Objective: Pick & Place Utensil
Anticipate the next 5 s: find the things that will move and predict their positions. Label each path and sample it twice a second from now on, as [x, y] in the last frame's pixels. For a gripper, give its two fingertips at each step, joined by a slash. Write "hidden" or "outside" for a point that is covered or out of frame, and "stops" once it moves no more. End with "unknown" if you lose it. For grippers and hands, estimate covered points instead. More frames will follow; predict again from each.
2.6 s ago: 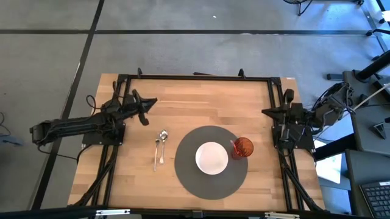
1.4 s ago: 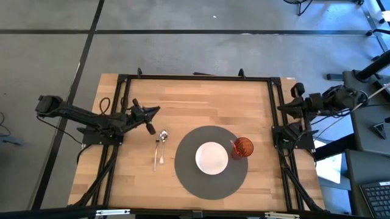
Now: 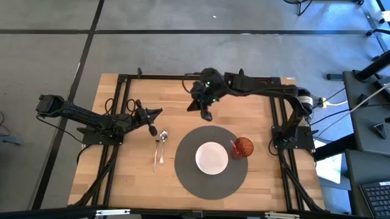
robot's left gripper: [163, 110]/[163, 110] [162, 109]/[162, 109] [162, 109]/[162, 109] [162, 109]/[162, 109] [162, 109]/[162, 109] [162, 109]/[162, 109] [162, 109]/[162, 109] [167, 111]/[167, 111] [162, 114]/[162, 114] [157, 134]/[157, 135] [153, 147]/[157, 151]
robot's right gripper: [188, 110]/[188, 109] [223, 87]/[223, 87] [247, 97]/[247, 97] [254, 107]/[254, 107] [256, 111]/[256, 111] [251, 109]/[251, 109] stops

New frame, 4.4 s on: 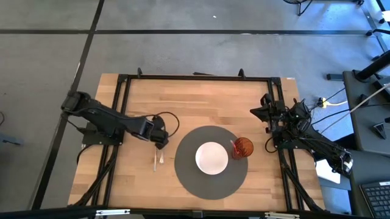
silver fork: [157, 153] [157, 153] [157, 153] [160, 145] [164, 138] [171, 135] [185, 138] [198, 141] [198, 144] [179, 141] [179, 141]
silver spoon: [163, 146] [163, 146] hidden hidden hidden [172, 150] stops
robot's left gripper: [158, 132]/[158, 132] [153, 145]/[157, 149] [156, 149]/[159, 153] [157, 149]/[158, 150] [154, 135]/[155, 135] [173, 123]/[173, 123] [194, 130]/[193, 130] [196, 142]/[196, 142] [201, 146]/[201, 146] stops

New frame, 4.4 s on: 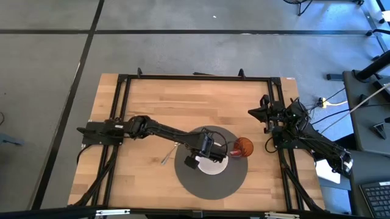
robot's left gripper: [200, 147]/[200, 147] [200, 149]/[200, 149] [200, 149]/[200, 149] [200, 148]/[199, 150] [199, 143]/[197, 147] [182, 150]/[181, 152] [182, 140]/[182, 140] [177, 122]/[177, 122] [177, 123]/[177, 123] [177, 129]/[177, 129] [177, 122]/[177, 122]

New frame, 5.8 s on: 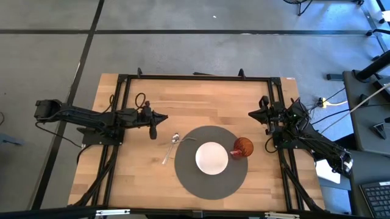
robot's left gripper: [168, 117]/[168, 117] [168, 118]/[168, 118] [167, 118]/[167, 118] [167, 118]/[167, 118] [165, 117]/[166, 117] [166, 123]/[166, 123] [172, 132]/[173, 134] [183, 136]/[185, 140] [181, 138]/[183, 142] stops

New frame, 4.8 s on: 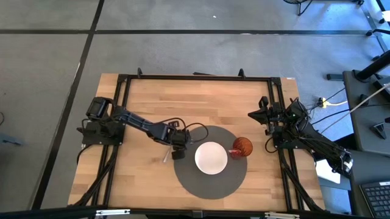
silver fork: [178, 142] [178, 141] [177, 141] [179, 142] [179, 141] [180, 141] [184, 142] [191, 148] [198, 152] [202, 150] [202, 148]
robot's left gripper: [183, 139]/[184, 143] [182, 139]/[182, 143] [183, 138]/[183, 143] [185, 140]/[186, 144] [186, 141]/[186, 142] [187, 140]/[187, 141] [191, 138]/[191, 138] [196, 147]/[196, 147] [204, 155]/[204, 155] [206, 150]/[206, 150] [207, 148]/[206, 152]

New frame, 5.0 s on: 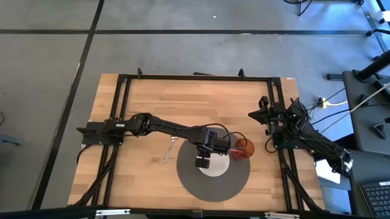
silver fork: [202, 148] [202, 148] [207, 149] [211, 150] [214, 151] [214, 153] stops
robot's left gripper: [207, 148]/[206, 152] [207, 148]/[206, 151] [207, 150]/[207, 150] [208, 150]/[208, 150] [218, 156]/[218, 156] [219, 162]/[219, 162] [219, 163]/[218, 164] [219, 160]/[217, 161] [204, 137]/[204, 137] [180, 131]/[180, 131] [155, 101]/[155, 101]

